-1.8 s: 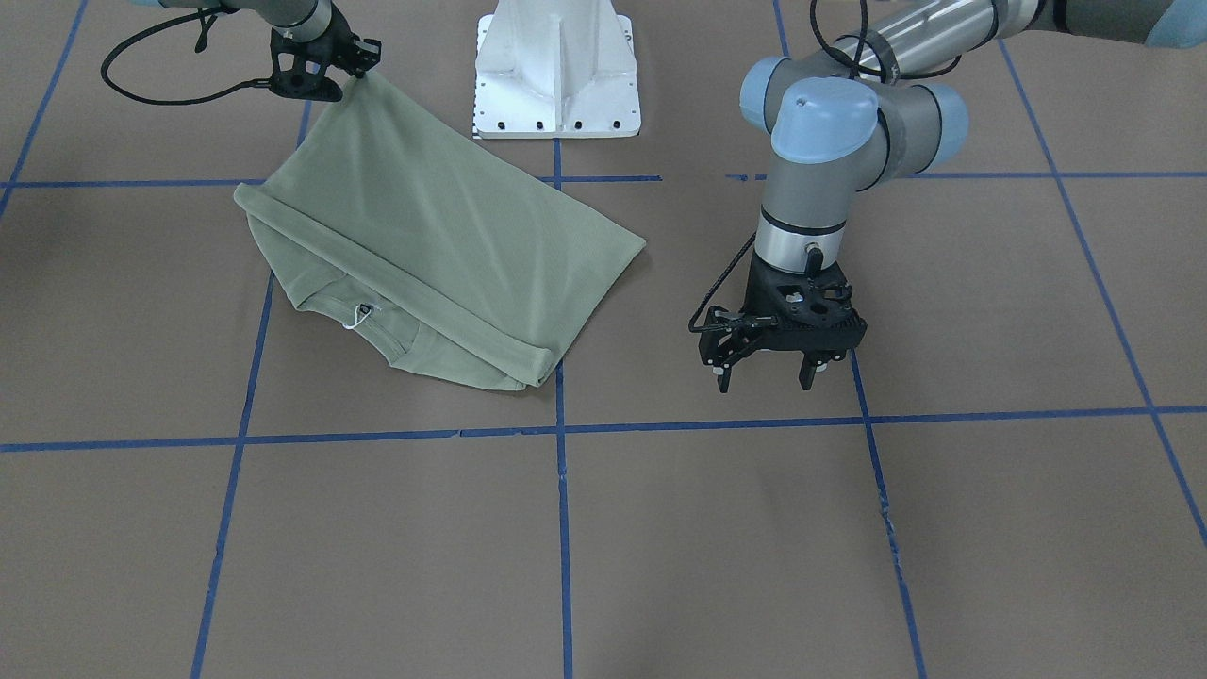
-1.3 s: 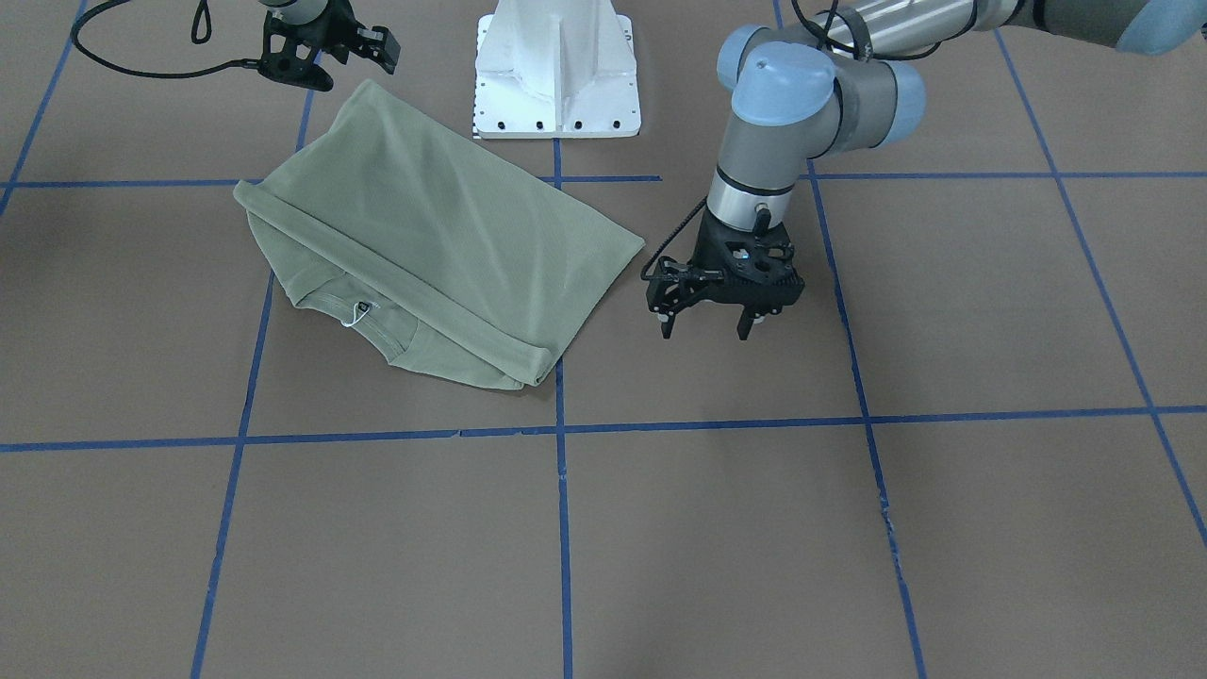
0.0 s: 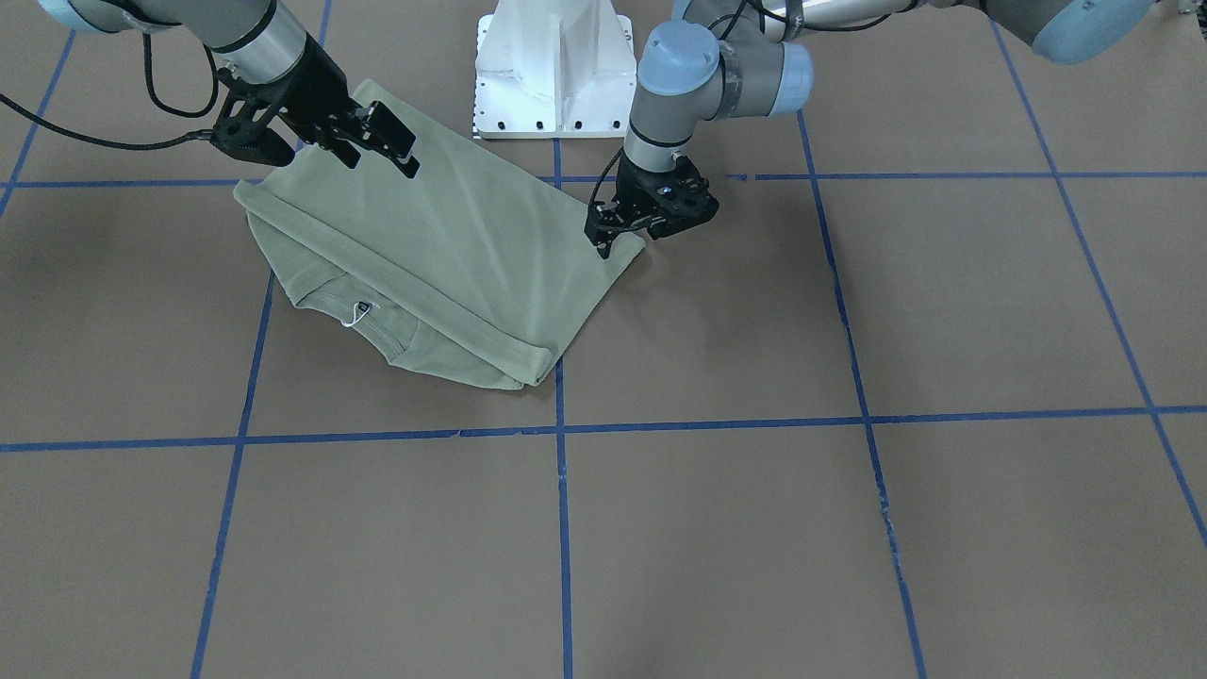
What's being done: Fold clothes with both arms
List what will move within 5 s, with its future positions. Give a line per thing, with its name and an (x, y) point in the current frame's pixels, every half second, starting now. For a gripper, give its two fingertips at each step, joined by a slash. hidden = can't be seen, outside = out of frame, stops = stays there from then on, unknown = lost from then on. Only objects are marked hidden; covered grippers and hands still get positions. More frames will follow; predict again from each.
olive green shirt: (434, 253) (434, 253) (434, 253) (468, 296) (512, 351) (545, 395) (546, 403) (546, 412) stops
robot's left gripper: (649, 238)/(603, 255) (634, 244)/(617, 251) (625, 250)/(624, 250) (669, 323)/(667, 323) (721, 431)/(719, 431) (697, 534)/(696, 534) (667, 585)/(662, 585) (691, 583)/(634, 586) (717, 503)/(643, 500) (722, 407)/(650, 398) (721, 378)/(650, 367)
robot's right gripper: (415, 175)/(361, 166) (414, 177)/(360, 167) (412, 178)/(358, 169) (405, 186)/(351, 176) (404, 196)/(349, 186) (405, 210)/(351, 198) (406, 221)/(351, 208) (409, 231)/(353, 219) (429, 265)/(366, 259) (463, 278)/(398, 276) (487, 251)/(424, 253)

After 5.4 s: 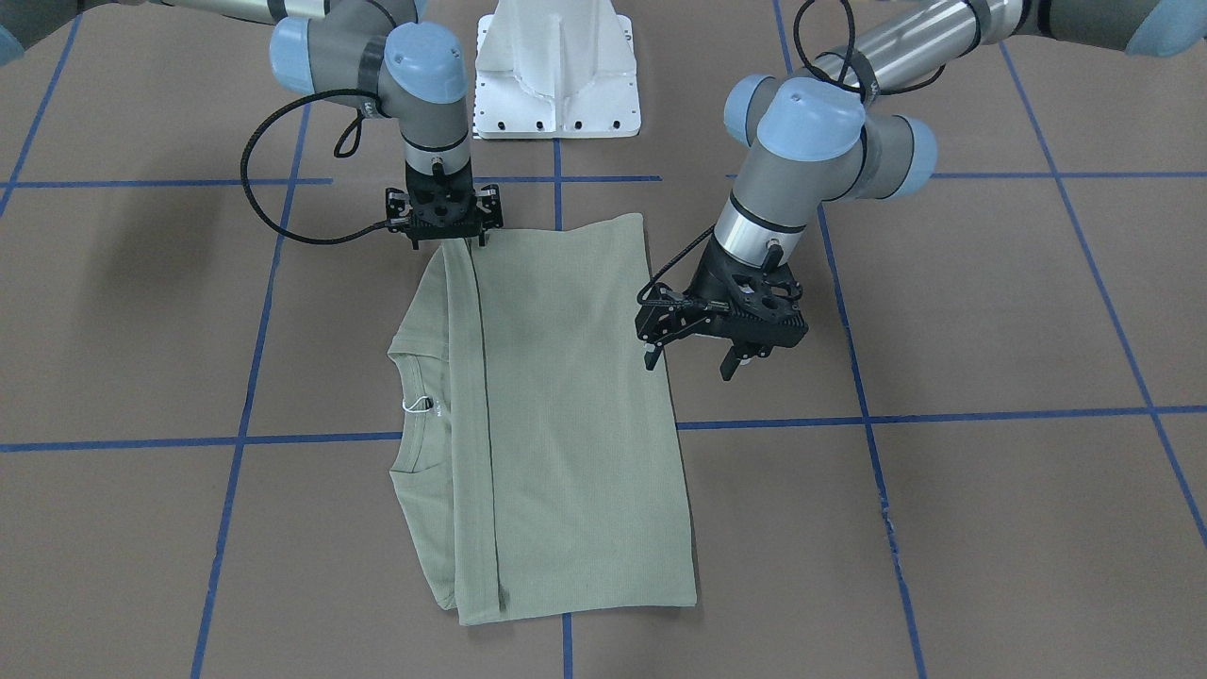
robot's left gripper: (720, 377)/(650, 366) (713, 372)/(644, 362) (708, 369)/(639, 358) (701, 364)/(633, 352) (699, 362)/(631, 350) (694, 347)/(625, 331) (692, 335)/(621, 315) (696, 334)/(624, 313) (696, 329)/(624, 307) stops
robot's right gripper: (480, 244)/(421, 247) (463, 246)/(420, 248) (435, 251)/(408, 253) (401, 250)/(361, 251) (427, 270)/(378, 274) (479, 312)/(421, 317) (476, 340)/(424, 346) (475, 348)/(436, 354) (464, 353)/(440, 357) stops

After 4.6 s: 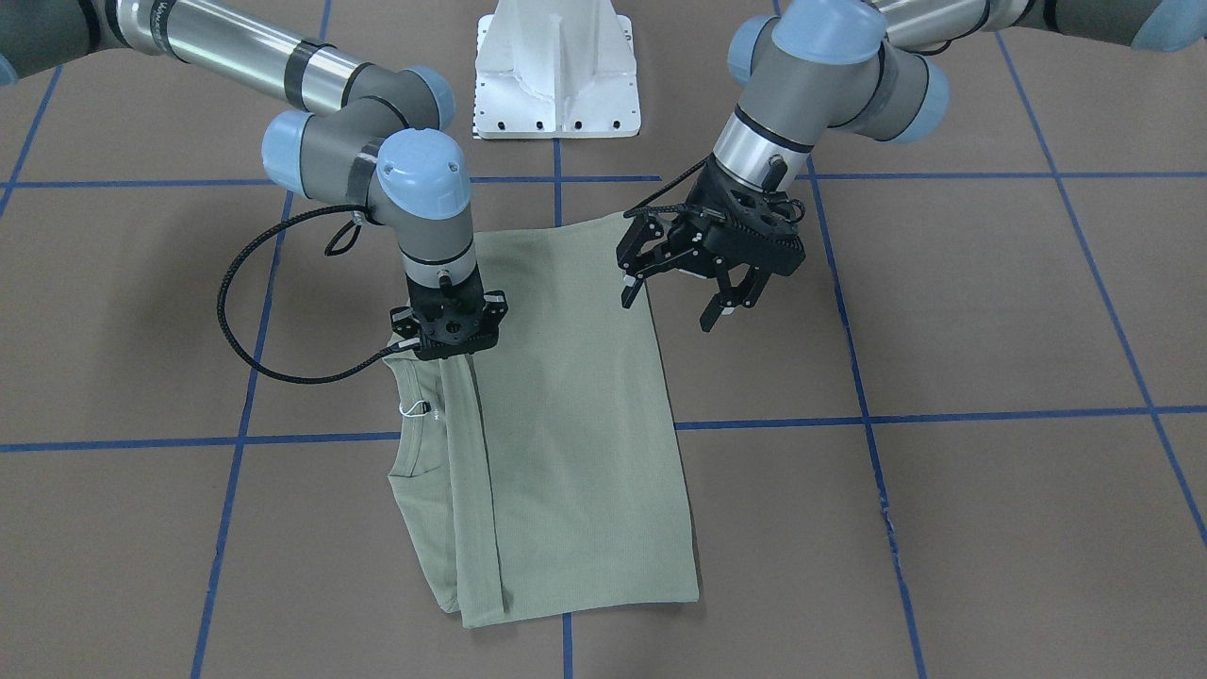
robot's right gripper: (469, 351)/(445, 356) (469, 350)/(447, 354) (457, 353)/(456, 353) (431, 359)/(430, 359) (401, 352)/(391, 354) (416, 361)/(354, 373) (436, 410)/(364, 422) (432, 437)/(361, 449) (429, 466)/(356, 477) (377, 514)/(299, 525) (403, 535)/(322, 547)

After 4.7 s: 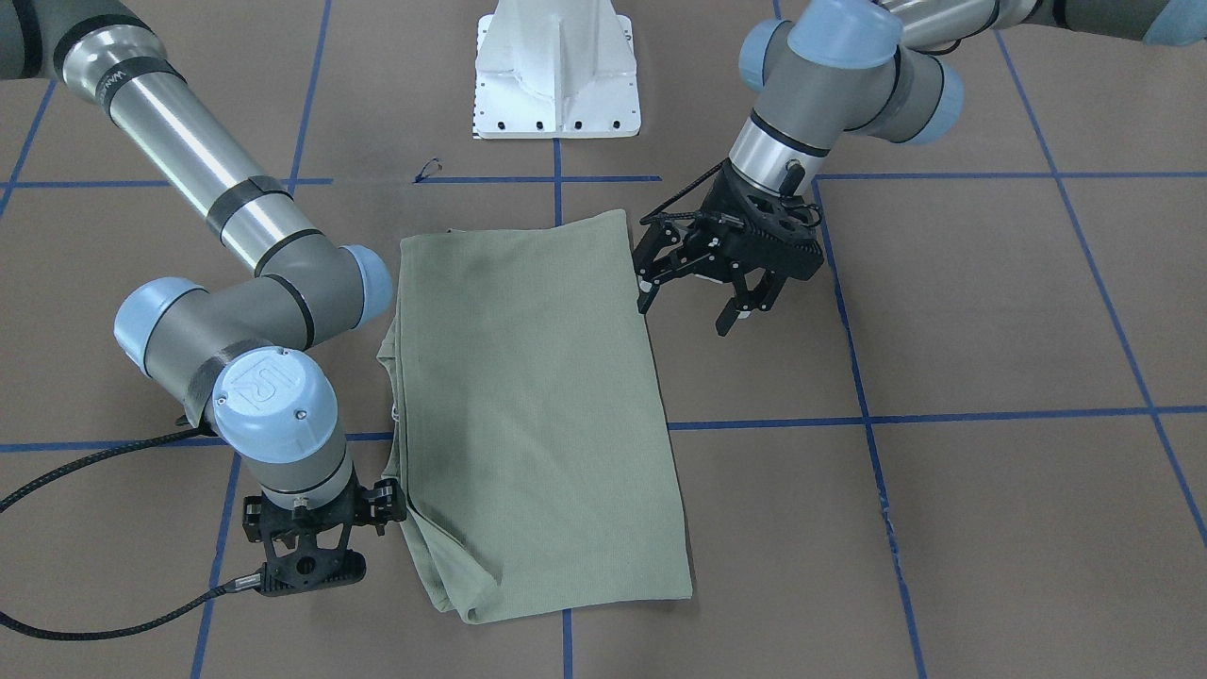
robot's left gripper: (715, 332)/(643, 311) (728, 339)/(654, 318) (734, 339)/(662, 317) (736, 340)/(663, 319) (735, 343)/(663, 322) (731, 340)/(659, 319) (675, 294)/(610, 282) (621, 220)/(568, 231) (626, 208)/(578, 226) (638, 206)/(592, 225) (635, 210)/(594, 226)
robot's right gripper: (376, 528)/(295, 540) (444, 536)/(366, 548) (479, 543)/(403, 556) (472, 552)/(396, 564) (430, 575)/(350, 584) (392, 598)/(307, 607) (381, 479)/(296, 488) (321, 333)/(241, 341) (321, 315)/(243, 319) (335, 311)/(259, 314) (337, 313)/(261, 316)

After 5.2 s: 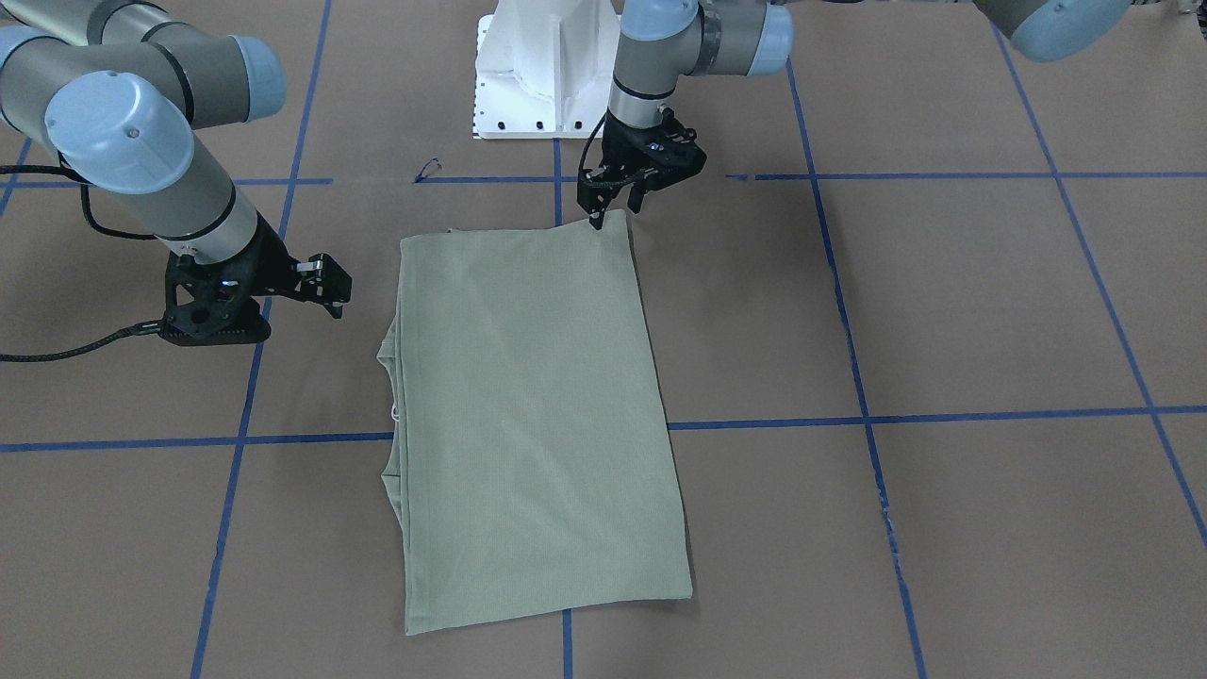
robot's left gripper: (631, 212)/(596, 227) (627, 217)/(599, 228) (626, 219)/(598, 230) (623, 220)/(600, 230) (615, 223)/(607, 227) (607, 218)/(604, 219) (603, 213)/(600, 213) stops
robot's right gripper: (338, 313)/(262, 316) (337, 314)/(261, 317) (337, 314)/(261, 317) (337, 314)/(261, 317) (336, 315)/(261, 317) (349, 307)/(274, 305) (408, 275)/(342, 264) (438, 265)/(381, 247) (448, 262)/(394, 242) (453, 255)/(401, 234) (451, 254)/(399, 232)

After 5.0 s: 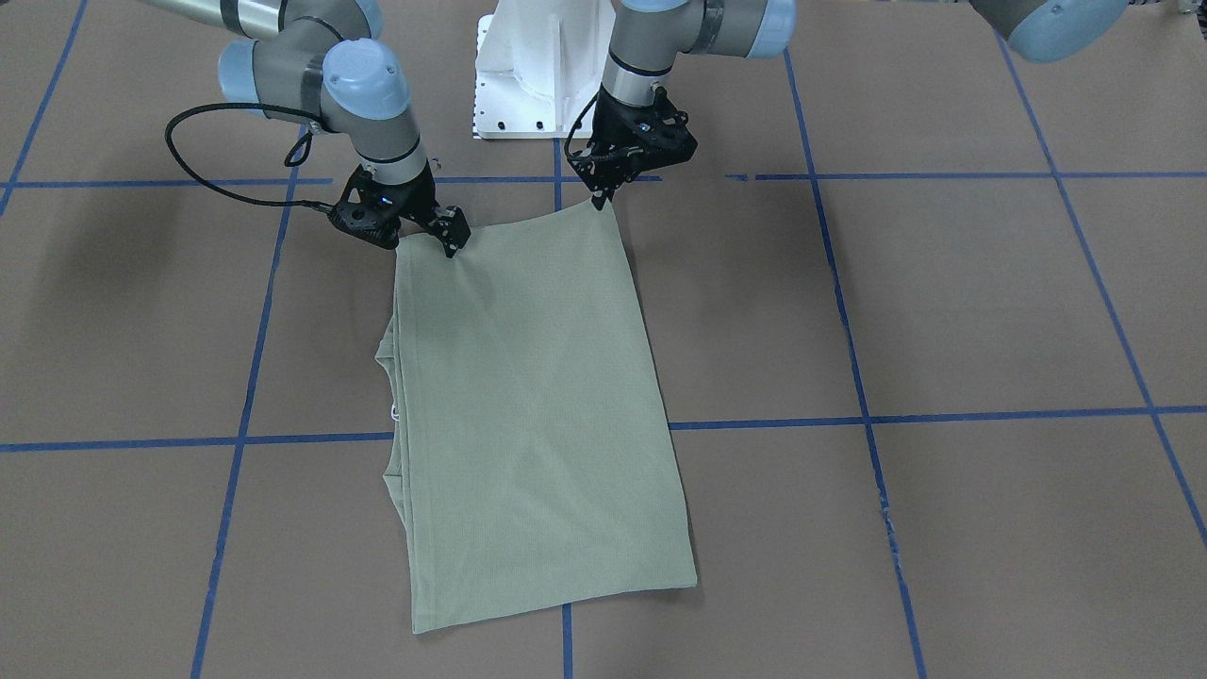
olive green shirt: (532, 417) (532, 417) (532, 417) (530, 413) (533, 365) (536, 318) (537, 291) (537, 306) (537, 325) (537, 344) (537, 356)
robot's left gripper: (601, 207)/(598, 208) (603, 209)/(600, 210) (603, 210)/(600, 211) (604, 211)/(601, 212) (615, 187)/(611, 188) (620, 124)/(617, 124) (618, 95)/(614, 95) (625, 148)/(621, 149) (627, 221)/(624, 221) (626, 293)/(623, 294) (658, 416)/(639, 423)
robot's right gripper: (451, 254)/(399, 232) (453, 252)/(409, 234) (445, 251)/(428, 244) (447, 250)/(446, 249) (463, 213)/(462, 213) (490, 137)/(489, 137) (492, 131)/(490, 130) (463, 190)/(461, 189) (464, 243)/(463, 242) (463, 310)/(461, 309) (459, 426)/(440, 409)

